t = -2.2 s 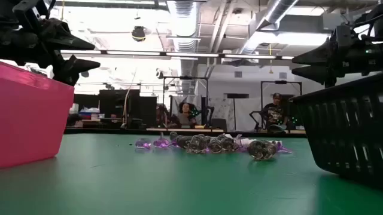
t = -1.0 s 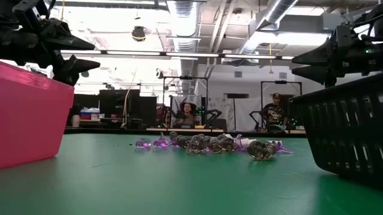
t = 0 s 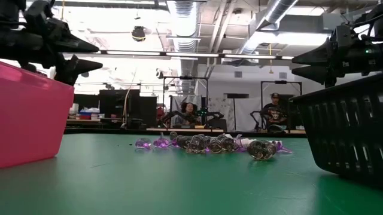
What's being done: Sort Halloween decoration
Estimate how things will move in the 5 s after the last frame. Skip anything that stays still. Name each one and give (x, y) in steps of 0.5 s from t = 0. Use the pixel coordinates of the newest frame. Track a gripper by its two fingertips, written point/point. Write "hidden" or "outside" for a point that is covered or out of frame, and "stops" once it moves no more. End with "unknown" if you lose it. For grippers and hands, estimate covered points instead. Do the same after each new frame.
robot's left gripper: (99, 65)/(96, 52) (101, 69)/(103, 55) (102, 23)/(99, 6) (108, 9)/outside (110, 5)/outside outside (121, 12)/outside (124, 30)/(129, 15) (121, 35)/(127, 19) (121, 51)/(128, 37) (120, 54)/(127, 40)
robot's right gripper: (288, 66)/(289, 76) (288, 66)/(289, 76) (288, 65)/(289, 76) (287, 59)/(289, 78) (292, 5)/(290, 26) (248, 4)/(250, 22) (229, 29)/(235, 42) (237, 63)/(248, 72) (239, 103)/(251, 108) (262, 120)/(265, 121) (284, 119)/(267, 117)

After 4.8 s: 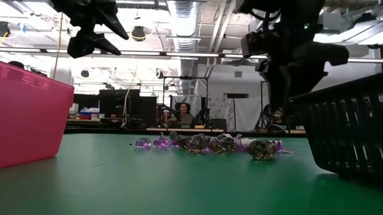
small white skull decoration: (277, 145) (277, 145) (279, 145) (284, 128) hidden hidden hidden hidden hidden hidden hidden
robot's left gripper: (121, 53)/(128, 39) (117, 57)/(124, 44) (117, 58)/(125, 46) (117, 58)/(125, 46) (117, 58)/(125, 45) (117, 58)/(125, 45) (117, 58)/(124, 45) (115, 60)/(122, 48) (113, 62)/(120, 50) (112, 63)/(119, 52) (113, 64)/(120, 53)
robot's right gripper: (285, 116)/(271, 112) (278, 127)/(260, 126) (292, 161)/(273, 155) (283, 136)/(281, 136) outside outside outside (279, 55)/(278, 65) (257, 105)/(251, 108) (246, 143)/(238, 141) (243, 145)/(240, 144)

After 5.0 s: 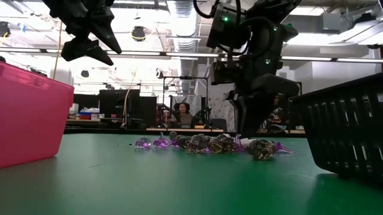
small white skull decoration: (251, 143) (248, 140) (251, 143) (251, 143) (251, 143) (251, 143) (274, 106) hidden hidden hidden hidden
robot's right gripper: (243, 145)/(240, 144) (247, 135)/(247, 135) (274, 72)/(274, 73) (262, 111)/(254, 112) (256, 147)/(247, 145) (250, 143)/(250, 143) (264, 106)/(264, 106) outside outside outside (283, 48)/(281, 55)

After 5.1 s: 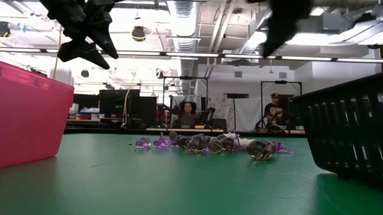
small white skull decoration: (231, 137) (231, 137) (231, 137) (239, 128) (274, 79) hidden hidden hidden hidden hidden hidden
robot's right gripper: (258, 51)/(257, 58) (228, 98)/(226, 101) (237, 147)/(233, 145) (237, 145)/(237, 144) (278, 79)/(277, 80) outside outside outside (288, 65)/(295, 70) (238, 106)/(250, 110) (228, 136)/(240, 137)

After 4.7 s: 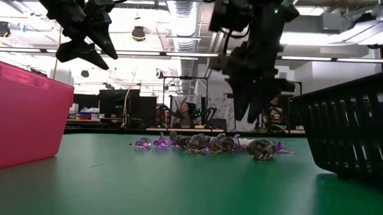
small white skull decoration: (239, 142) (239, 142) (240, 142) (247, 129) (297, 60) hidden hidden hidden hidden hidden hidden
robot's right gripper: (236, 122)/(248, 124) (227, 136)/(240, 138) (230, 146)/(241, 146) (241, 143)/(243, 143) (299, 56)/(301, 57) outside outside outside outside outside (255, 56)/(260, 62)

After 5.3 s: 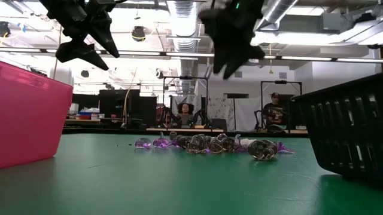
small white skull decoration: (214, 140) (214, 140) (214, 140) (214, 140) (217, 124) (223, 91) hidden hidden hidden hidden hidden
robot's right gripper: (213, 77)/(223, 82) (206, 121)/(219, 123) (206, 133)/(219, 135) (207, 145)/(218, 146) (211, 139)/(213, 140) (243, 75)/(245, 77) outside outside outside outside (251, 67)/(264, 77)

